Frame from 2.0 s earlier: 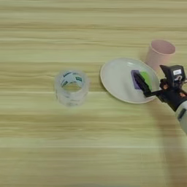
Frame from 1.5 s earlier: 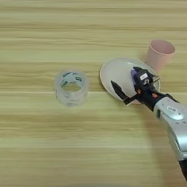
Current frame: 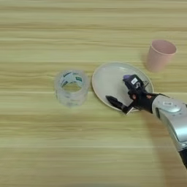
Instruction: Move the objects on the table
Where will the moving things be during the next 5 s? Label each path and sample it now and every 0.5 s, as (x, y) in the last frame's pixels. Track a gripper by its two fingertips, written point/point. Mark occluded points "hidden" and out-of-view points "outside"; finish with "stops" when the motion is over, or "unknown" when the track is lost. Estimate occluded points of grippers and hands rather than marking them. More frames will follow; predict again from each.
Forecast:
purple rectangular block: (130, 85) (132, 88) (135, 90) (136, 92) (136, 92) (136, 92) (136, 92) (133, 94) (131, 95) stops
white round plate: (123, 87) (125, 89) (126, 92) (128, 94) (128, 94) (128, 94) (128, 94) (129, 95) stops
black robot gripper: (106, 96)/(123, 80) (112, 92)/(130, 78) (117, 88)/(138, 76) (122, 86)/(143, 76) (121, 92)/(142, 83) (117, 96)/(137, 87) (116, 95)/(136, 85) (113, 98)/(133, 89) (115, 98)/(133, 90) (120, 97)/(134, 89) (122, 97)/(133, 90)

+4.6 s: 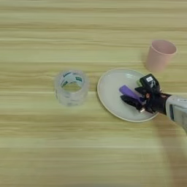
purple rectangular block: (131, 95) (130, 95) (131, 92) (145, 83) (164, 79) (169, 85) (173, 90) (175, 89) stops
black robot gripper: (121, 96)/(135, 89) (122, 97)/(133, 91) (125, 94)/(133, 89) (138, 84)/(147, 80) (157, 79)/(166, 76) (162, 85)/(171, 83) (166, 90)/(176, 88) (166, 88)/(179, 86) (162, 80)/(180, 82) (150, 76)/(172, 80) (134, 81)/(158, 83)

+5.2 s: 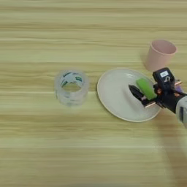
green rectangular block: (146, 89) (147, 90) (147, 90) (148, 91) (147, 92) (143, 92) (140, 92) (139, 90) (155, 79) (176, 81) (182, 85)
white round plate: (130, 95) (132, 95) (135, 95) (137, 96) stops
black robot gripper: (129, 85)/(153, 85) (129, 91)/(153, 90) (129, 97)/(152, 94) (129, 98)/(152, 95) (130, 97)/(150, 93) (132, 95)/(146, 91) (133, 94)/(144, 89) (134, 92)/(143, 89) (149, 82)/(159, 79) (168, 83)/(179, 81) (176, 86)/(183, 84)

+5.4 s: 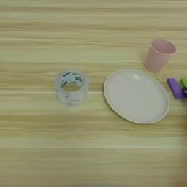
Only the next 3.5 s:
black robot gripper: (183, 89)/(186, 87) outside outside outside (119, 58)/(146, 57) (118, 56)/(146, 56) stops

